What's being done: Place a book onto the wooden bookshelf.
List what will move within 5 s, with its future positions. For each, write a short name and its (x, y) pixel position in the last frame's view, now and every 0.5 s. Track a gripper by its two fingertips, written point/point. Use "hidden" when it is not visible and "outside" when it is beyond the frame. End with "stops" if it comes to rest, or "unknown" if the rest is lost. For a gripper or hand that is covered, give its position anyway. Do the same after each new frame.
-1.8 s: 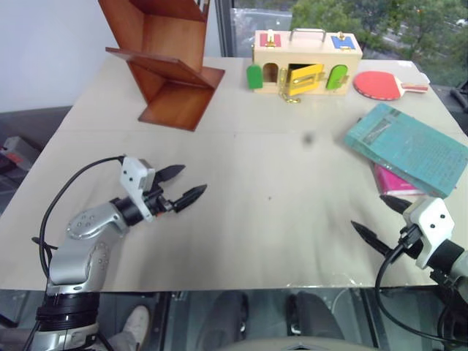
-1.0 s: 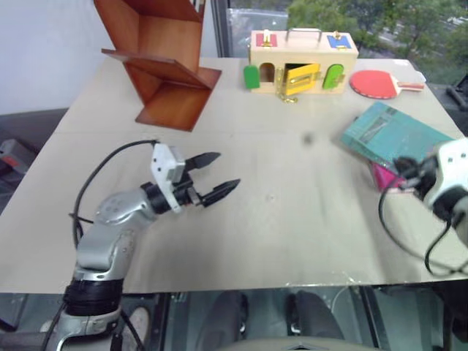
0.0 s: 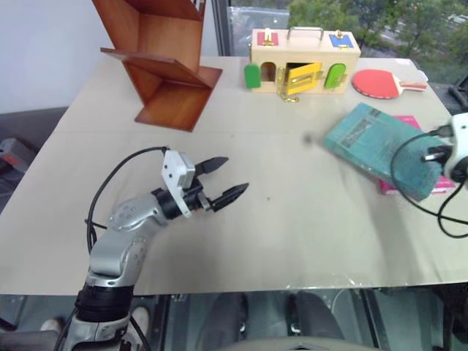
teal book: (389, 150) (389, 150) (381, 148) (371, 144) (360, 140) (344, 135) (344, 132) (338, 130) (336, 125) (335, 119) (335, 113)
pink book: (412, 156) (412, 156) (404, 153) (389, 152) (377, 151) (356, 150) (354, 153) (350, 151) stops
right gripper: (428, 149)/(426, 154) outside (438, 164)/(437, 167) (429, 166)/(428, 169) (414, 159)/(413, 163) (390, 160)/(388, 163) (380, 182)/(379, 185) (352, 145)/(351, 148) (342, 130)/(341, 133) (337, 121)/(335, 124) (331, 111)/(330, 114)

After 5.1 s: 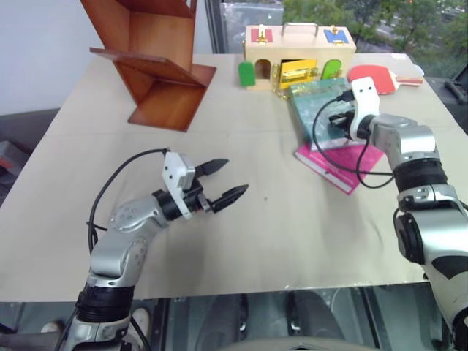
teal book: (335, 113) (335, 113) (335, 113) (336, 115) (338, 117) (341, 121) (340, 126) (336, 124) (327, 124) (320, 129) (320, 129)
pink book: (350, 151) (350, 151) (350, 151) (350, 151) (350, 151) (350, 151) (350, 151) (344, 149) (340, 148) (340, 148) (344, 150)
left gripper: (229, 160)/(249, 184) (228, 160)/(249, 185) (229, 157)/(249, 183) (228, 157)/(249, 182) (229, 157)/(249, 183) (229, 157)/(249, 183) (231, 156)/(251, 184) (230, 159)/(250, 184) (227, 159)/(248, 184) (233, 153)/(253, 180) (242, 152)/(260, 177)
right gripper: (330, 116)/(329, 119) (343, 124)/(342, 127) (338, 109)/(337, 112) (318, 114)/(317, 117) (318, 126)/(317, 129) (325, 139)/(323, 142) (342, 113)/(341, 116) (382, 106)/(382, 110) (367, 116)/(366, 120) (359, 125)/(358, 128) (361, 110)/(361, 113)

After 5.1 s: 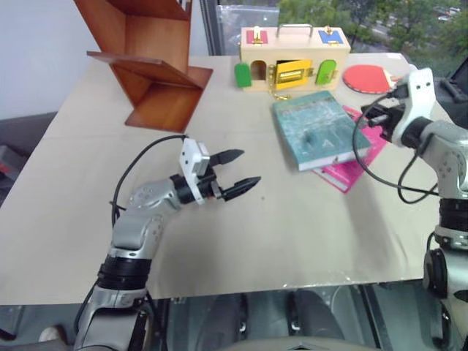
teal book: (320, 129) (324, 131) (345, 151) (349, 154) (347, 154) (351, 153) (351, 153) (348, 156) (343, 160) stops
pink book: (344, 150) (349, 151) (353, 154) stops
left gripper: (244, 151)/(261, 177) (235, 155)/(254, 180) (237, 154)/(254, 179) (246, 162)/(259, 189) (334, 174)/(327, 178) (336, 160)/(325, 175) (329, 163)/(325, 173) (324, 169)/(321, 175) (323, 167)/(319, 178) (330, 163)/(325, 175) (327, 165)/(323, 174)
right gripper: (362, 107)/(361, 110) (323, 139)/(322, 142) (355, 168)/(355, 171) (358, 170)/(343, 184) (395, 181)/(358, 208) (409, 180)/(366, 205) (412, 177)/(367, 201) (409, 178)/(365, 203) (403, 180)/(361, 206) (398, 185)/(358, 212) (400, 189)/(359, 216)

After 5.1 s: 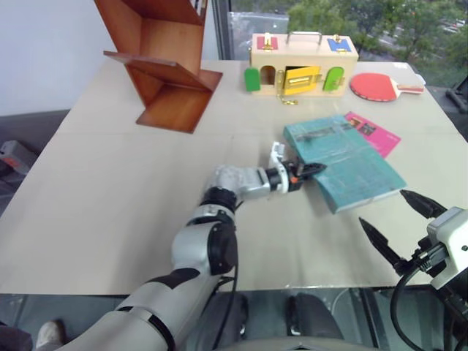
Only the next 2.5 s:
teal book: (343, 161) (294, 26) (194, 26) (157, 41) (155, 45) (155, 45)
left gripper: (327, 166)/(322, 174) (267, 42)/(262, 53) (201, 20)/(199, 34) (184, 32)/(183, 45) (162, 26)/(161, 56) (173, 34)/(199, 83)
right gripper: (400, 190)/(359, 216) (377, 168)/(341, 196) (363, 130)/(327, 162) (363, 96)/(324, 136) (350, 87)/(313, 129) (355, 123)/(323, 154)

